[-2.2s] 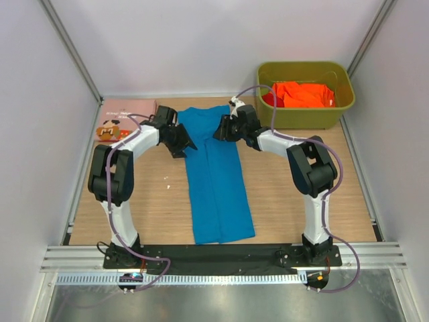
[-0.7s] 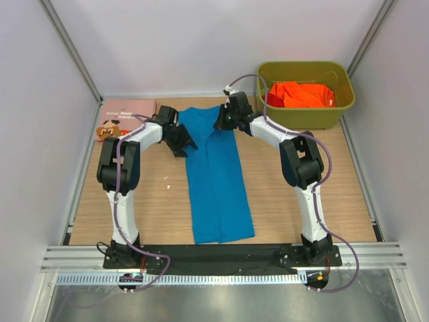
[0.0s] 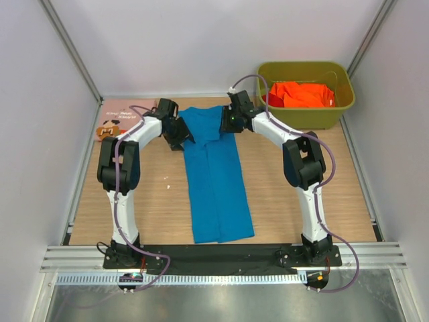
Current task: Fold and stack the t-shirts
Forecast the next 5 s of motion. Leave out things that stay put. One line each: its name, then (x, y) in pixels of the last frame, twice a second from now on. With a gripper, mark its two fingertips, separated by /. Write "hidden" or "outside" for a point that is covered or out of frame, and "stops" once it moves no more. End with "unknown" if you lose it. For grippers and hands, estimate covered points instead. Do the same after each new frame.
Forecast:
robot's left gripper: (185, 149)/(194, 142) (194, 129)/(202, 123) (196, 128)/(204, 122) (196, 128)/(204, 121) (197, 126)/(204, 120) (194, 124)/(203, 117) (184, 132)/(194, 125) (178, 167)/(190, 160) (178, 197)/(192, 191) (180, 223)/(193, 218) (184, 232)/(195, 228)
robot's right gripper: (219, 131)/(226, 131) (214, 140)/(223, 138) (210, 138)/(218, 134) (211, 136)/(215, 135) (221, 132)/(223, 132) (222, 133)/(225, 133) (213, 112)/(217, 112) (213, 130)/(216, 130) (215, 125)/(222, 126) (242, 184)/(250, 185) (251, 221)/(260, 222)

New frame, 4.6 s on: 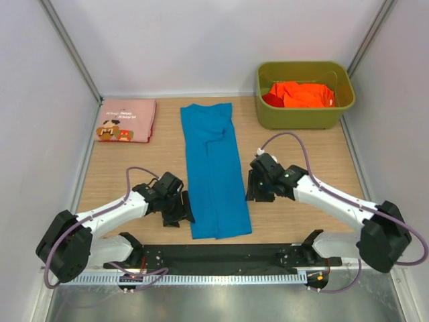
blue t-shirt: (214, 170) (214, 170) (214, 170) (214, 170) (214, 167) (212, 155) (211, 147) (211, 144) stops
robot's left gripper: (181, 225)/(194, 221) (186, 233)/(197, 229) (194, 233)/(197, 232) (194, 232)/(194, 232) (198, 225)/(198, 225) (193, 189)/(193, 189) (190, 159)/(190, 159) (190, 151)/(190, 151) (188, 149)/(189, 149) (178, 146)/(182, 143) (192, 160)/(192, 160)
robot's right gripper: (247, 198)/(256, 199) (247, 222)/(257, 223) (247, 227)/(255, 228) (249, 228)/(249, 228) (250, 219)/(250, 219) (241, 182)/(241, 182) (235, 153)/(235, 153) (233, 146)/(233, 146) (234, 144)/(234, 144) (229, 136)/(235, 137) (234, 144)/(234, 145)

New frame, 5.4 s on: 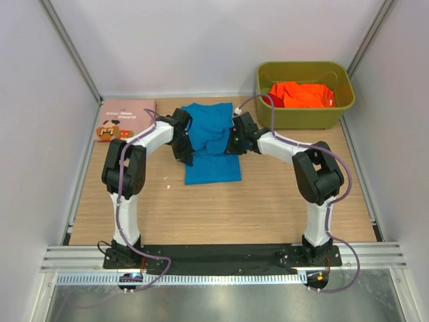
blue t-shirt: (210, 143) (210, 143) (210, 143) (210, 143) (210, 143) (210, 143) (210, 143) (211, 145) (216, 162) (220, 172) (220, 172)
robot's left gripper: (192, 164)/(192, 164) (194, 150)/(194, 150) (188, 138)/(188, 138) (184, 141)/(184, 141) (191, 145)/(191, 145) (181, 151)/(187, 148) (185, 182)/(192, 177) (188, 181)/(188, 181) (189, 204)/(190, 203) (183, 211)/(190, 209) (190, 215)/(197, 212)
robot's right gripper: (226, 152)/(226, 152) (227, 152)/(227, 152) (224, 152)/(224, 152) (224, 141)/(224, 141) (226, 140)/(231, 140) (236, 165)/(246, 166) (236, 175)/(245, 177) (240, 179)/(240, 179) (248, 200)/(248, 200) (253, 213)/(259, 213) (252, 213)/(258, 214)

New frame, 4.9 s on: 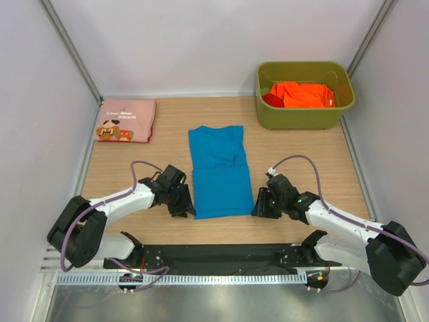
blue t-shirt: (220, 172) (220, 172) (220, 172) (219, 171) (218, 164) (217, 155) (216, 151) (212, 145) (208, 141) stops
robot's left gripper: (189, 216)/(195, 213) (196, 214)/(200, 212) (199, 214)/(199, 214) (196, 212)/(196, 212) (198, 193)/(198, 193) (193, 151)/(193, 151) (196, 130)/(196, 130) (189, 125)/(189, 125) (175, 120)/(181, 115) (179, 148)/(186, 144) (185, 148)/(185, 148)
robot's right gripper: (252, 214)/(258, 215) (251, 213)/(256, 214) (253, 214)/(253, 214) (255, 206)/(255, 206) (255, 191)/(255, 191) (249, 150)/(249, 150) (242, 127)/(242, 127) (234, 121)/(235, 121) (231, 122)/(239, 122) (234, 148)/(242, 148) (234, 151)/(244, 152)

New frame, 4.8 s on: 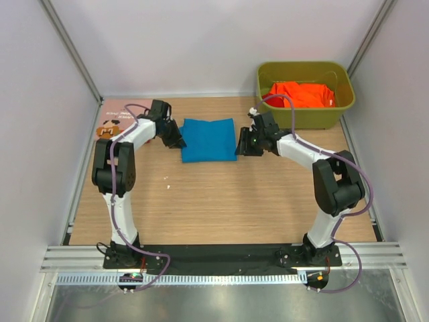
blue t-shirt: (208, 141) (207, 141) (210, 146) (212, 151) (215, 156) (215, 157) (215, 157) (215, 156) (215, 154) (215, 152) (214, 149)
robot's left gripper: (184, 147)/(186, 145) (184, 151)/(184, 151) (185, 155)/(185, 155) (185, 132)/(191, 128) (192, 140)/(199, 137) (196, 136)/(202, 134) (201, 135)/(203, 134) (203, 132)/(203, 132) (203, 133)/(203, 133) (202, 133)/(202, 133) (195, 125)/(196, 125)
robot's right gripper: (236, 153)/(244, 154) (231, 151)/(242, 152) (234, 158)/(234, 158) (239, 170)/(242, 170) (238, 171)/(243, 172) (240, 152)/(249, 154) (239, 142)/(246, 142) (238, 140)/(245, 141) (236, 136)/(244, 138) (241, 135)/(242, 136) (238, 126)/(239, 126)

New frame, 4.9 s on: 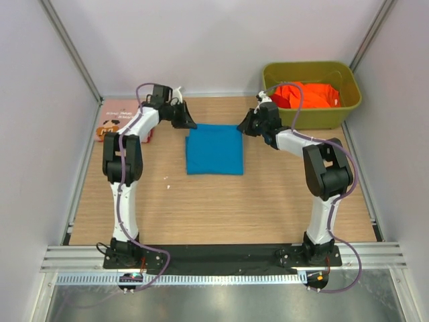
blue t-shirt: (214, 150) (211, 147) (208, 147) (207, 147) stops
robot's left gripper: (196, 127)/(196, 127) (188, 132)/(188, 132) (177, 124)/(181, 122) (188, 135)/(188, 135) (182, 131)/(184, 130) (190, 148)/(191, 148) (185, 140)/(190, 137) (178, 140)/(186, 137) (181, 139)/(188, 136) (184, 138)/(189, 136) (190, 138)/(190, 138)
robot's right gripper: (239, 127)/(240, 128) (233, 126)/(237, 127) (233, 128)/(239, 129) (231, 146)/(235, 146) (231, 161)/(235, 162) (230, 139)/(235, 140) (234, 140)/(237, 141) (238, 136)/(243, 136) (240, 143)/(245, 144) stops

